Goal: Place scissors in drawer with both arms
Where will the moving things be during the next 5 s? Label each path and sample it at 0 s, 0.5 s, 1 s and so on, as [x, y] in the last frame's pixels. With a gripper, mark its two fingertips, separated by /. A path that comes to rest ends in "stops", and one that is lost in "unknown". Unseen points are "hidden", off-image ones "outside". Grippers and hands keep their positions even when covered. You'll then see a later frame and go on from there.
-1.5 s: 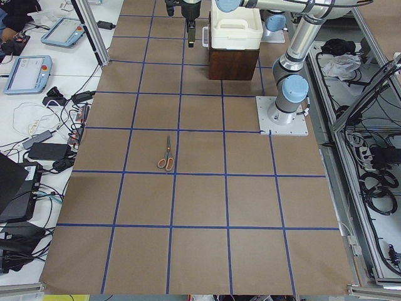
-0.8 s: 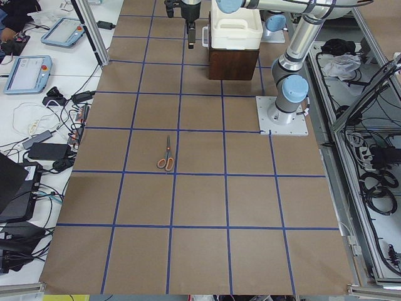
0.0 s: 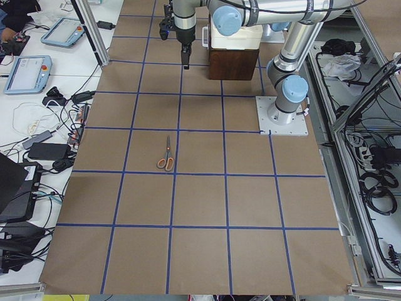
robot's left gripper: [187, 69]/[189, 55] [188, 97]/[195, 81] [185, 114]/[196, 98] [178, 131]/[193, 120] [170, 143]/[188, 136] [167, 147]/[185, 141] [165, 151]/[183, 148] [164, 152]/[181, 151] [159, 148]/[176, 150] [159, 150]/[177, 152] [160, 152]/[178, 154]
robot's right gripper: [174, 25]/[186, 20] [178, 38]/[191, 32] [184, 36]/[197, 30] [181, 37]/[195, 32] [182, 39]/[195, 35] [187, 41]/[200, 35] [190, 42]/[203, 36] [192, 44]/[204, 38] stops

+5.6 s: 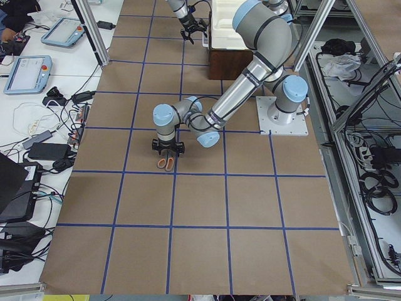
orange-handled scissors: [167, 156] [167, 156] [167, 157] [166, 151] [165, 141] [172, 110] [178, 79] [182, 62] [184, 55] stops
wooden drawer with white handle: [224, 42] [221, 42] [219, 42] [217, 42] [214, 42] [212, 42] [209, 42] [206, 42] [204, 42] [202, 42] [200, 42]
robot's left gripper: [161, 153]/[178, 155] [162, 154]/[178, 155] [167, 154]/[173, 155] [165, 153]/[171, 154] [163, 141]/[170, 141] [167, 110]/[174, 111] [175, 74]/[182, 74] [179, 58]/[186, 57] [180, 55]/[187, 54] stops
robot's right gripper: [195, 44]/[207, 38] [191, 44]/[204, 38] [188, 43]/[201, 38] [184, 42]/[197, 38] [181, 40]/[195, 37] [178, 40]/[192, 37] [176, 40]/[190, 37] [174, 39]/[188, 36] [172, 41]/[186, 38] [170, 41]/[184, 38] [168, 40]/[182, 38]

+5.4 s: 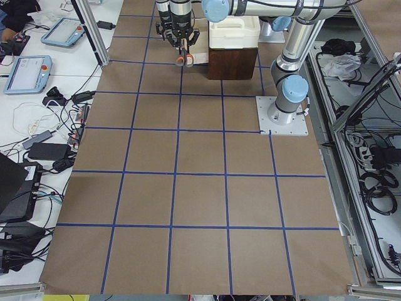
orange-handled scissors: [184, 55] [184, 55] [184, 55] [184, 53] [185, 50] [189, 43] [193, 37] [194, 32] [193, 29] [193, 31] [194, 36]
robot's left gripper: [181, 54]/[188, 54] [181, 55]/[187, 54] [181, 55]/[187, 54] [181, 56]/[187, 55] [183, 50]/[189, 49] [186, 41]/[192, 40] [190, 35]/[196, 34] [192, 33]/[198, 31] [191, 30]/[196, 28] [193, 31]/[198, 30] [193, 37]/[198, 36]
robot's right gripper: [166, 41]/[180, 39] [163, 41]/[177, 40] [161, 40]/[175, 40] [159, 40]/[173, 40] [157, 38]/[171, 38] [156, 33]/[170, 33] [160, 17]/[175, 17] outside outside outside outside

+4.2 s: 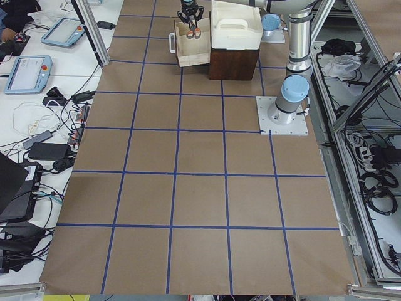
orange-handled scissors: [193, 28] [194, 33] [195, 37] [195, 40] [196, 43] stops
robot's left gripper: [191, 29]/[196, 28] [193, 34]/[198, 33] [193, 38]/[198, 37] [195, 38]/[200, 37] [195, 38]/[200, 37] [191, 37]/[204, 35] [189, 35]/[204, 33] [181, 30]/[197, 27] [174, 26]/[188, 20] [180, 31]/[187, 21] [184, 38]/[186, 26]

